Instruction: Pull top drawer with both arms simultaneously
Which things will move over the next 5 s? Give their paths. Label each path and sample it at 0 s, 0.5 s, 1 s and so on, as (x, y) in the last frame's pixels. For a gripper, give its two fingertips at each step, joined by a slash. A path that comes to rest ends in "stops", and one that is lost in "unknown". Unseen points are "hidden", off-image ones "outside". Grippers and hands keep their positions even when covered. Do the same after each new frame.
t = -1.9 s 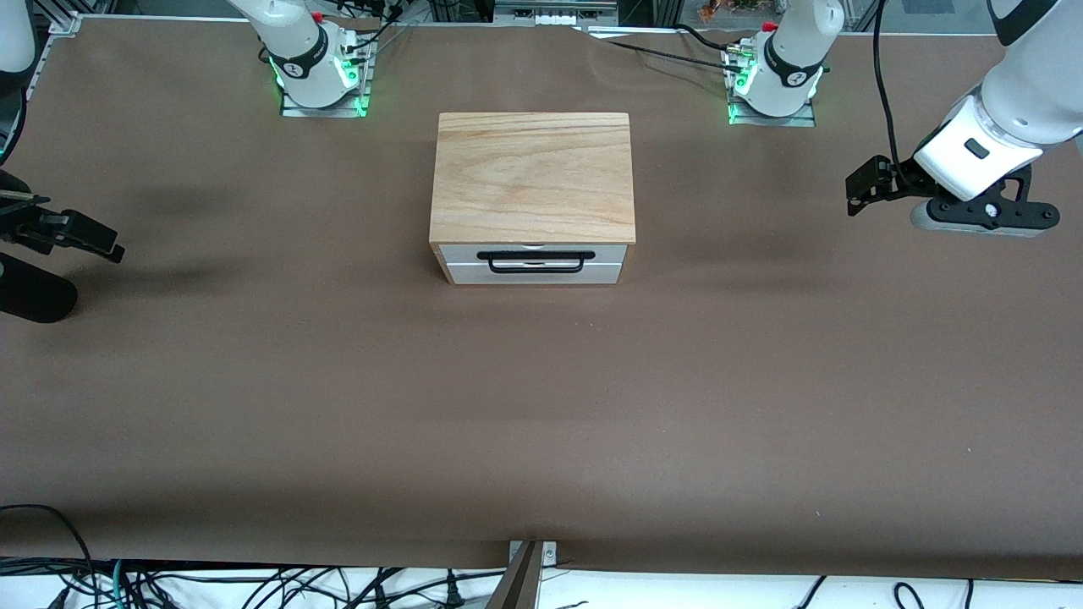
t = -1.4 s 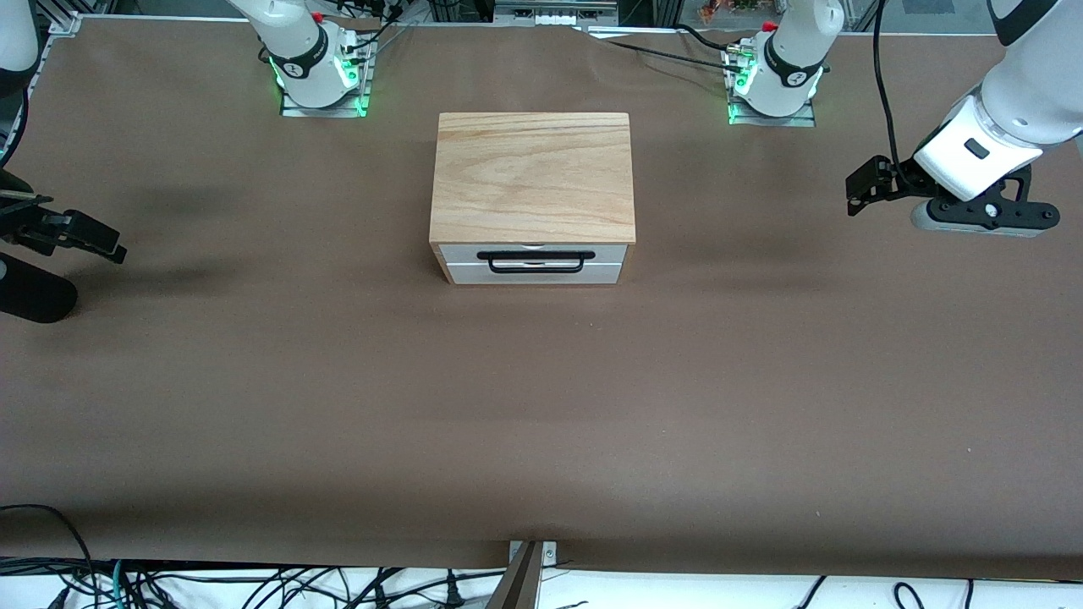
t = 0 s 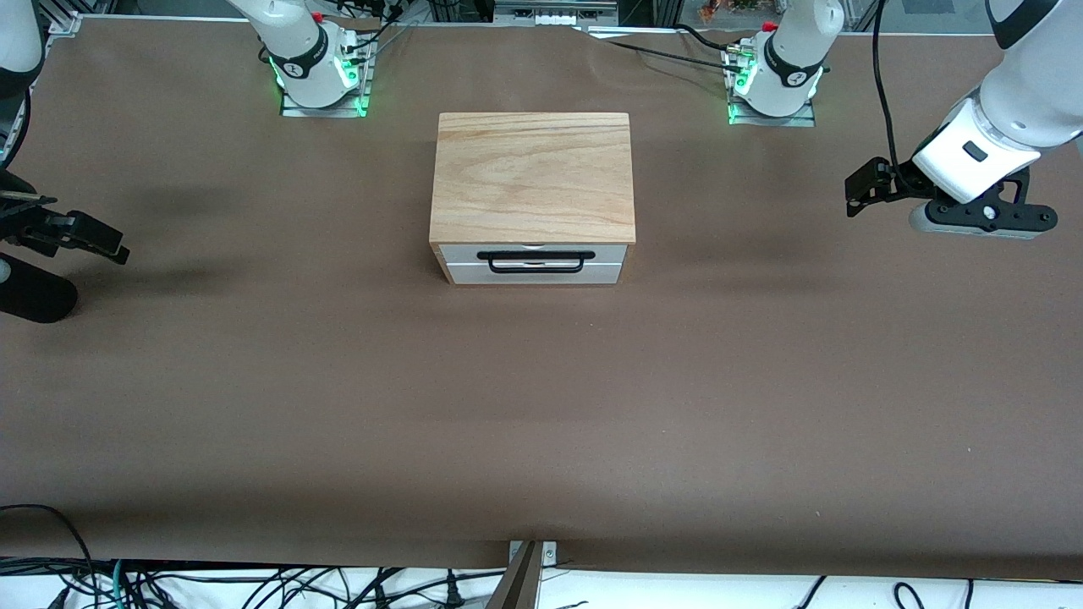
robot's left gripper: (851, 210)/(917, 215) (849, 211)/(915, 216) (807, 212)/(865, 221) (707, 227)/(747, 240) (641, 266)/(655, 282) (599, 281)/(599, 304) (577, 278)/(576, 295) (574, 269)/(573, 282) (565, 263)/(564, 271) stops
robot's right gripper: (57, 251)/(121, 258) (57, 251)/(121, 258) (104, 269)/(165, 273) (229, 293)/(269, 295) (321, 313)/(338, 313) (400, 312)/(406, 303) (461, 301)/(462, 287) (482, 285)/(477, 268) (500, 277)/(494, 257) (501, 280)/(495, 260) (506, 273)/(504, 264)

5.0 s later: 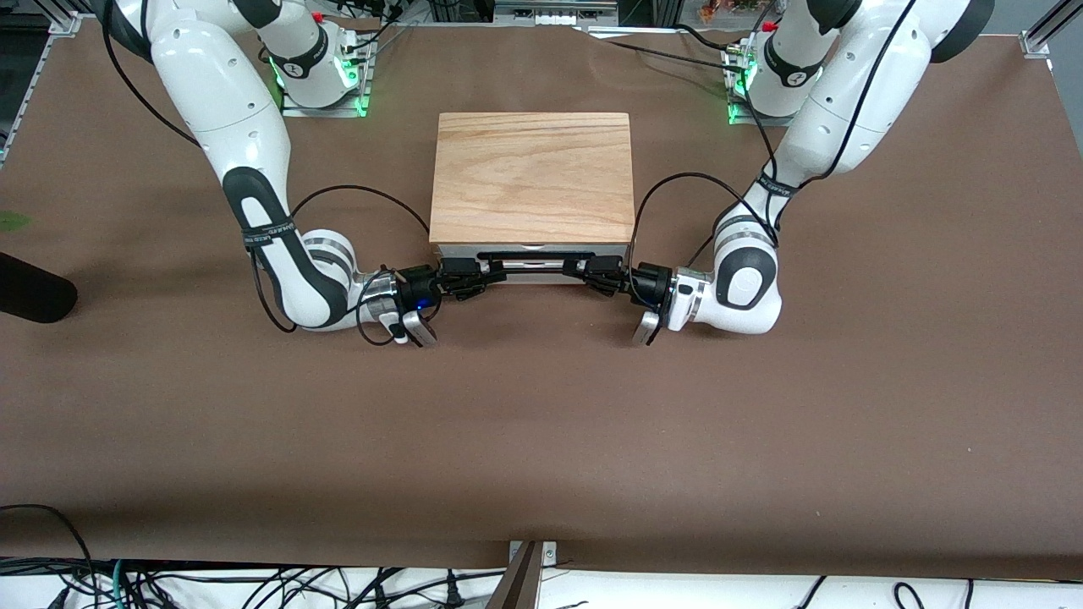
white-fronted wooden drawer with black handle: (533, 196) (533, 196) (533, 203) (533, 211) (533, 218) (533, 225) (533, 233) (533, 240) (533, 249) (531, 258) (530, 259)
robot's left gripper: (564, 264)/(563, 268) (564, 265)/(564, 268) (563, 271)/(563, 274) (563, 283)/(563, 286) (563, 296)/(564, 298) (562, 308)/(563, 310) (562, 308)/(563, 310) (562, 308)/(563, 310) (565, 322)/(565, 325) (557, 329)/(558, 331) (557, 329)/(558, 331)
robot's right gripper: (506, 273)/(504, 265) (507, 270)/(505, 266) (506, 277)/(505, 273) (505, 290)/(504, 286) (505, 305)/(504, 301) (504, 320)/(504, 316) (505, 322)/(505, 318) (505, 322)/(505, 319) (505, 332)/(505, 328) (498, 338)/(497, 335) (499, 339)/(498, 336)

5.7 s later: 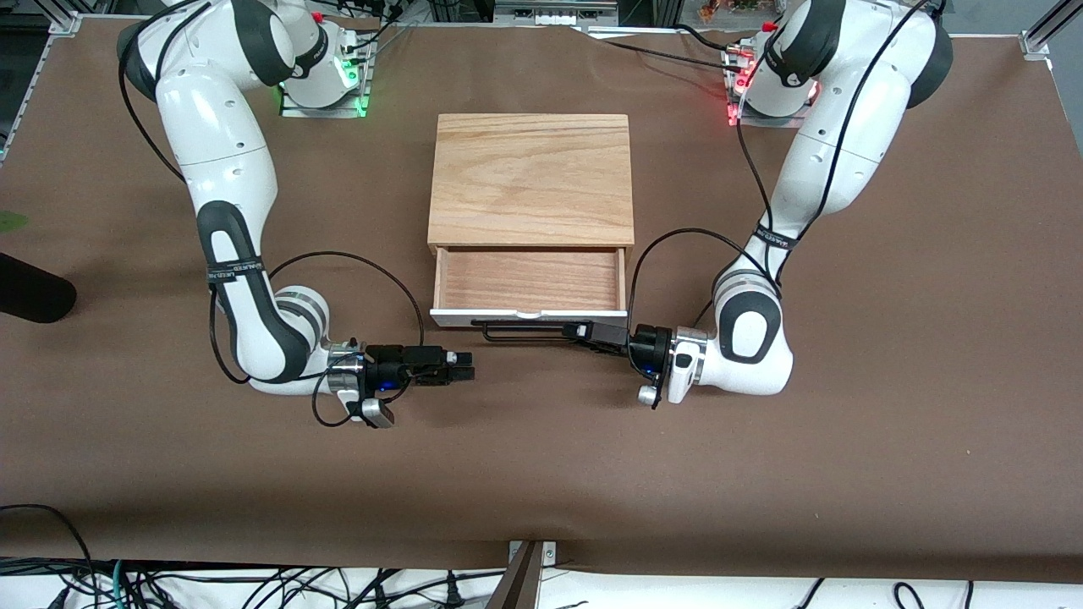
robot's left gripper: (563, 327)/(568, 336) (564, 329)/(569, 337) (551, 327)/(567, 342) (556, 329)/(573, 344) (595, 339)/(622, 360) (662, 351)/(701, 381) (755, 333)/(808, 369) (835, 282)/(897, 314) (865, 241)/(929, 257) (871, 229)/(936, 240) (869, 223)/(934, 232)
robot's right gripper: (476, 372)/(474, 359) (472, 378)/(471, 364) (472, 380)/(471, 365) (457, 386)/(464, 370) (427, 395)/(439, 378) (403, 406)/(424, 397) (387, 415)/(416, 419) (285, 406)/(329, 409) (127, 350)/(178, 358) (48, 247)/(110, 260) (58, 242)/(122, 249)

